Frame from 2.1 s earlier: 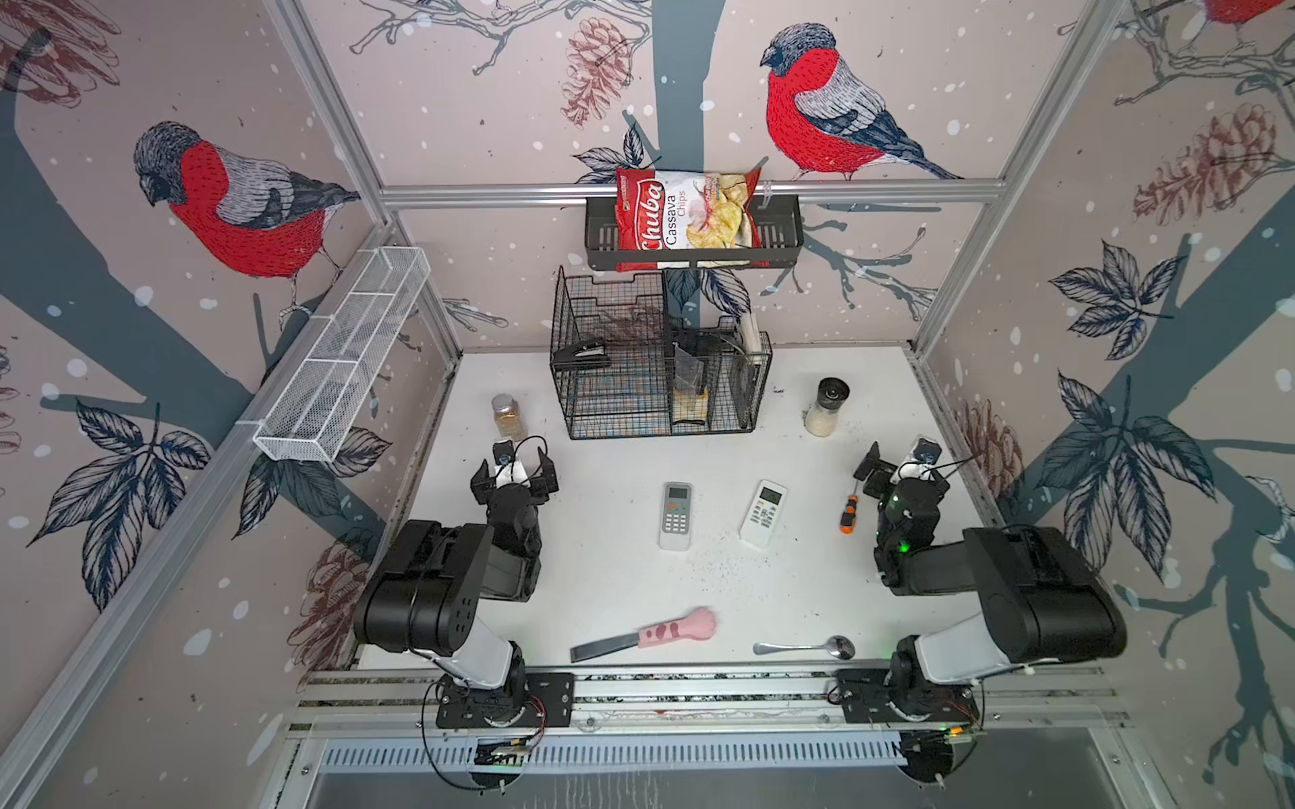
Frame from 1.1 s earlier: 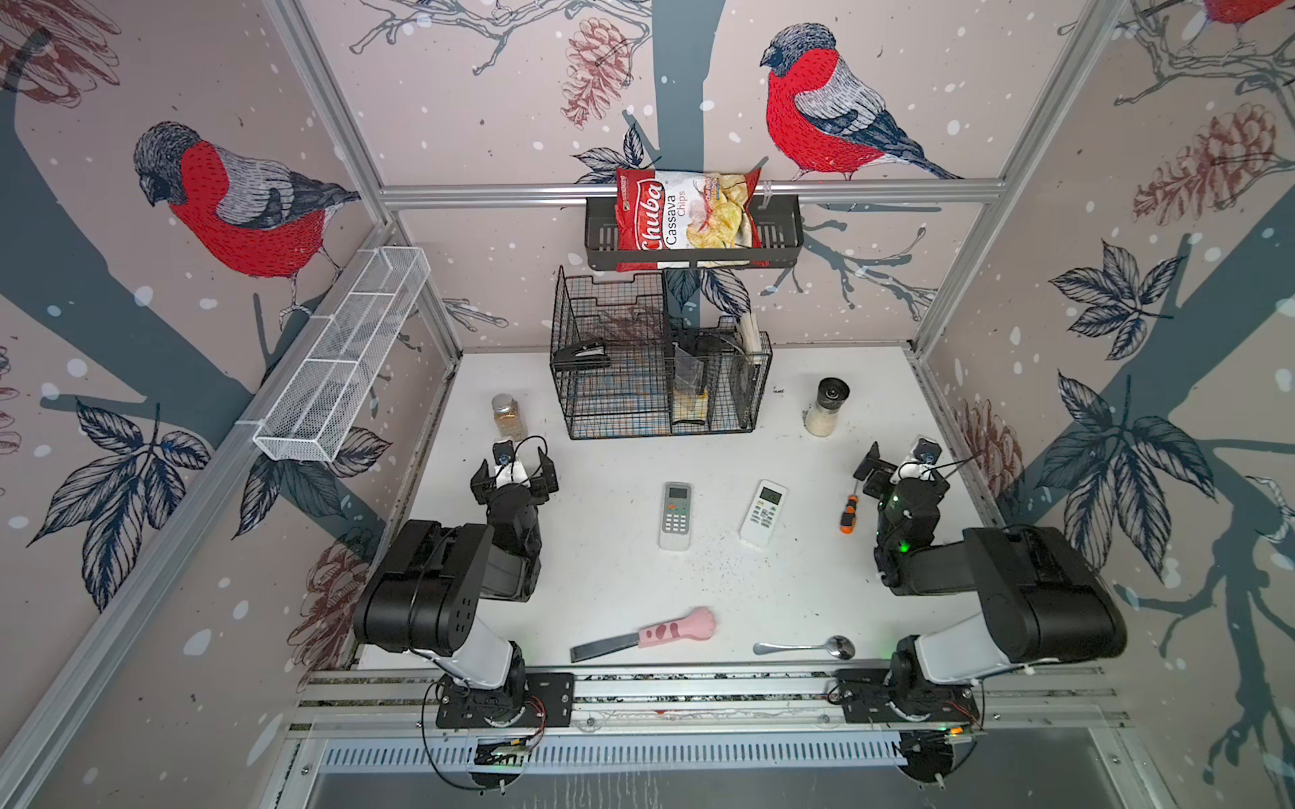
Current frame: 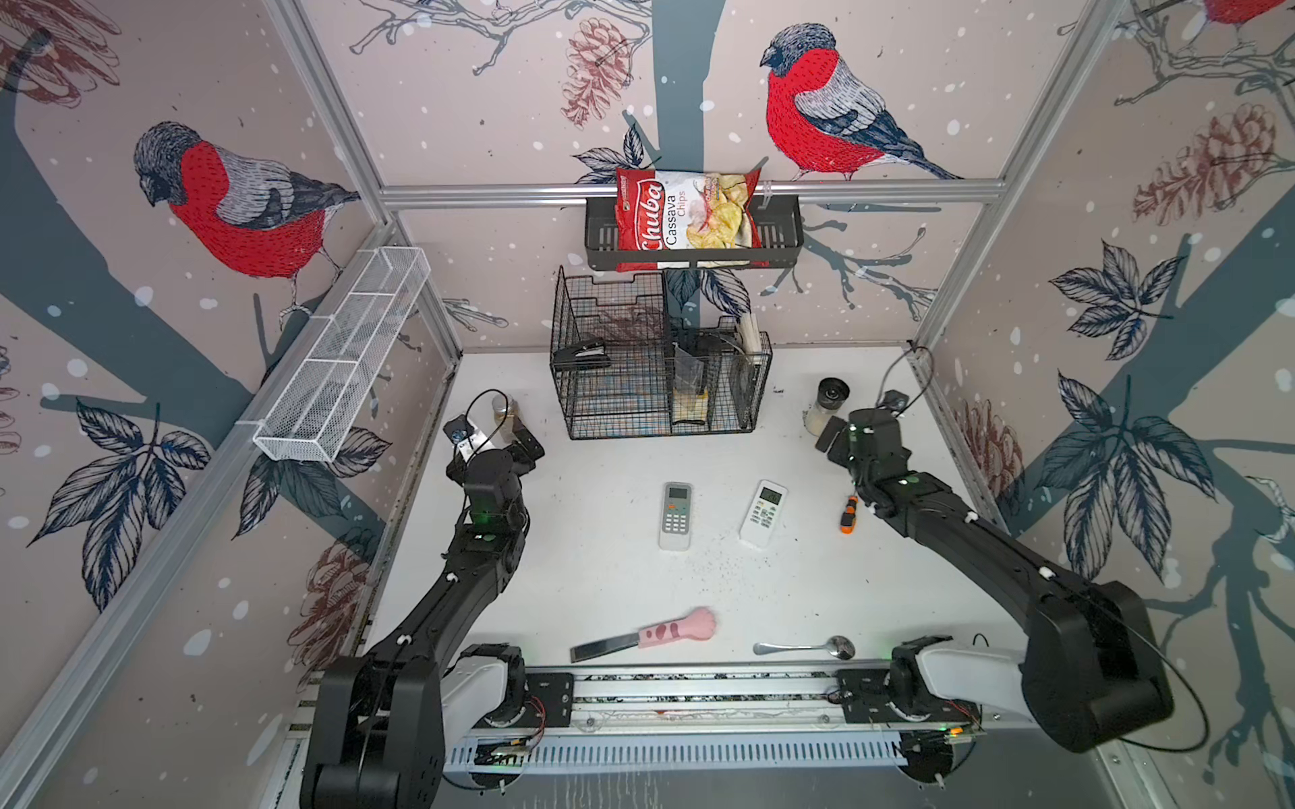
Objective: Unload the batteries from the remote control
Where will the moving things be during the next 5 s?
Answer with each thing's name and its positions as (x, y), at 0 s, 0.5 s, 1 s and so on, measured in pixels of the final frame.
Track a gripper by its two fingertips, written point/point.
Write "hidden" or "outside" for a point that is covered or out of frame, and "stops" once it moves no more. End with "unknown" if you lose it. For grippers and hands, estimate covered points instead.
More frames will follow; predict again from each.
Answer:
white remote control: (763, 514) (763, 514) (763, 514) (759, 510) (755, 507) (751, 504) (734, 484) (729, 476) (724, 469) (721, 465) (716, 457)
robot's left gripper: (471, 444)/(518, 419) (519, 454)/(566, 436) (524, 460)/(570, 442) (527, 464)/(573, 445) (560, 454)/(600, 441) (642, 458)/(676, 452) (691, 456)/(716, 452) (706, 458)/(725, 455) (716, 456)/(727, 453) (722, 452)/(726, 451) (716, 440)/(720, 438)
robot's right gripper: (830, 426)/(877, 446) (776, 495)/(824, 512) (742, 511)/(788, 525) (752, 520)/(784, 528) (752, 524)/(777, 528) (737, 513)/(761, 508) (726, 507)/(749, 498) (720, 500)/(743, 491) (713, 492)/(737, 482) (713, 488)/(736, 479) (702, 488)/(741, 470)

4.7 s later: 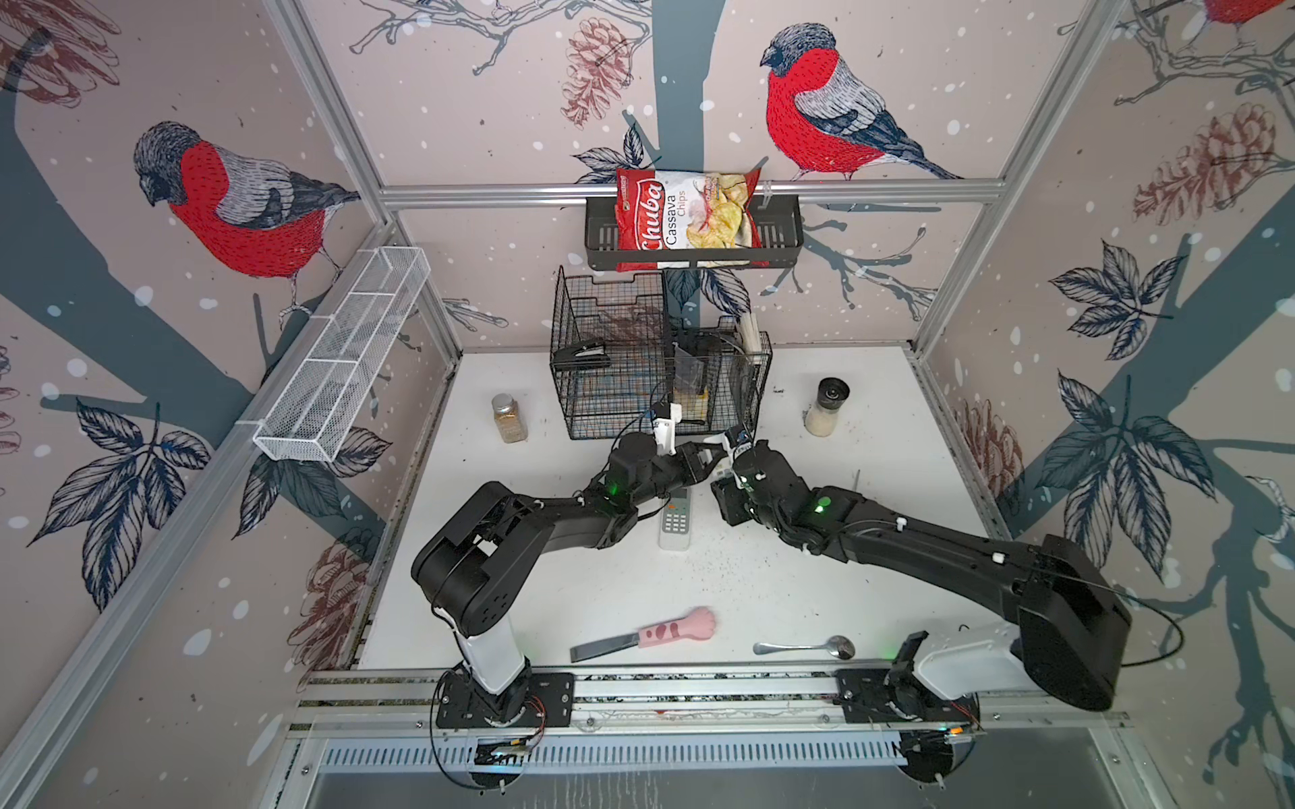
white remote control: (720, 463) (712, 453) (706, 447) (699, 440) stops
robot's left gripper: (722, 449)/(726, 448) (704, 433)/(707, 431) (686, 421)/(688, 420) (688, 417)/(689, 416) (691, 419)/(692, 417) (691, 414)/(692, 413) (692, 407)/(692, 406) (693, 404)/(693, 404) (692, 404)/(692, 403) (687, 407)/(688, 404) (675, 409)/(677, 404)
robot's right gripper: (712, 487)/(737, 477) (702, 486)/(741, 470) (714, 467)/(738, 459) (710, 461)/(726, 454) (704, 461)/(715, 456) (703, 459)/(712, 453) stops

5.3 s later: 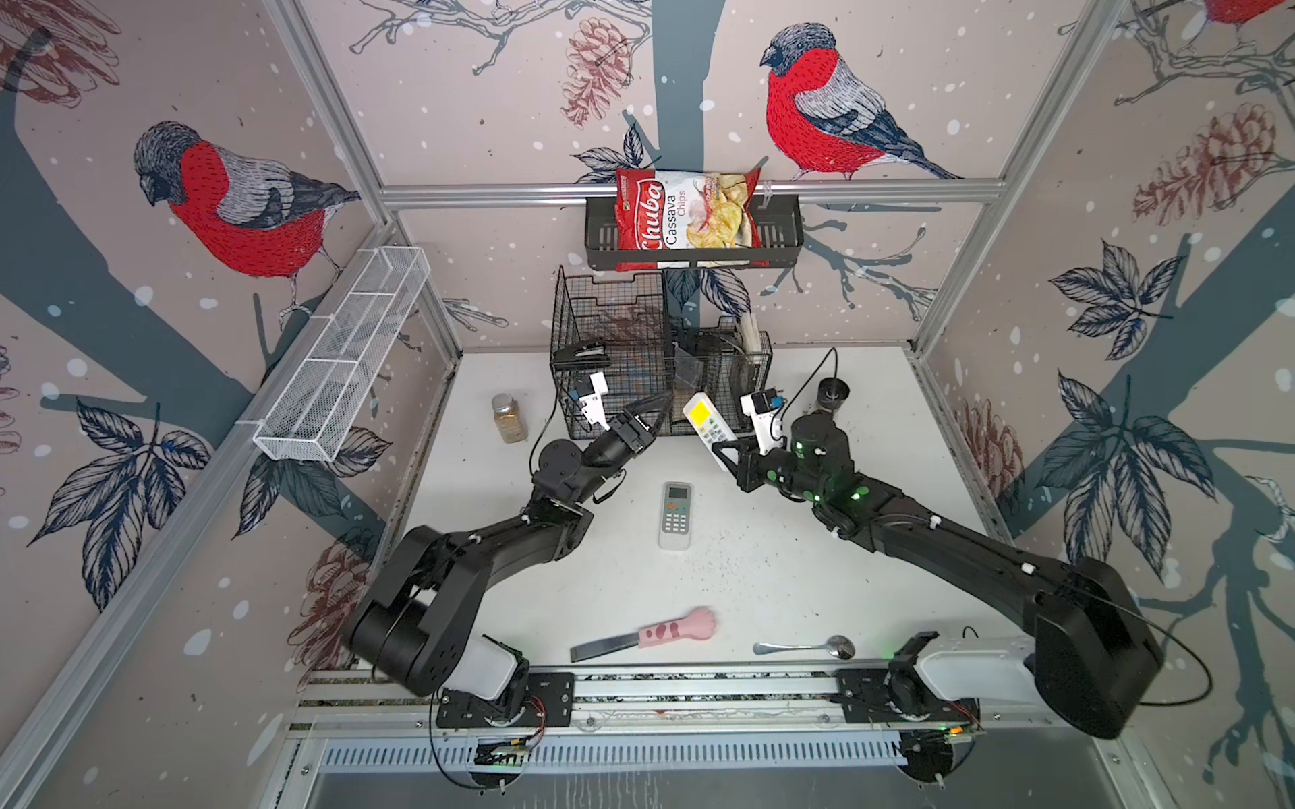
white remote control: (714, 431) (708, 443) (692, 455) (678, 463) (670, 467) (666, 467) (662, 465) (662, 463) (670, 460) (678, 457) (685, 456)
robot's left gripper: (666, 401)/(672, 393) (648, 424)/(666, 407) (655, 442)/(674, 423) (658, 451)/(675, 432) (661, 450)/(674, 435) (664, 447)/(673, 435) (668, 442)/(673, 436) (670, 441)/(674, 436) (668, 430)/(671, 424) stops
robot's right gripper: (714, 448)/(719, 445) (713, 462)/(719, 457) (701, 472)/(706, 467) (690, 475)/(695, 469) (680, 473)/(685, 467) (678, 471)/(683, 464) (673, 474)/(682, 462) (663, 479)/(688, 451) (670, 489)/(708, 454) (722, 459)/(764, 441) (726, 451)/(751, 452)

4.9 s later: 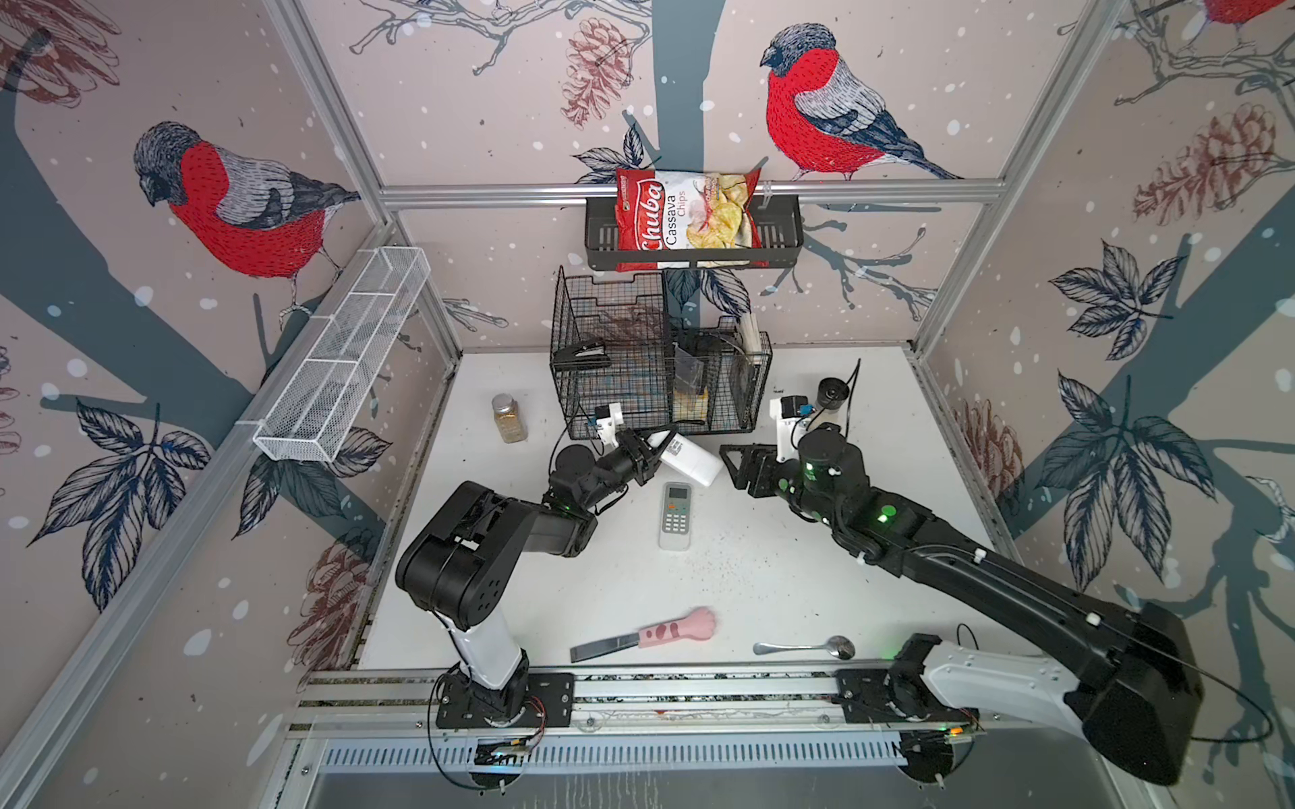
robot's right gripper: (722, 451)/(751, 448) (717, 460)/(736, 464) (707, 460)/(722, 463) (703, 460)/(716, 463) stops

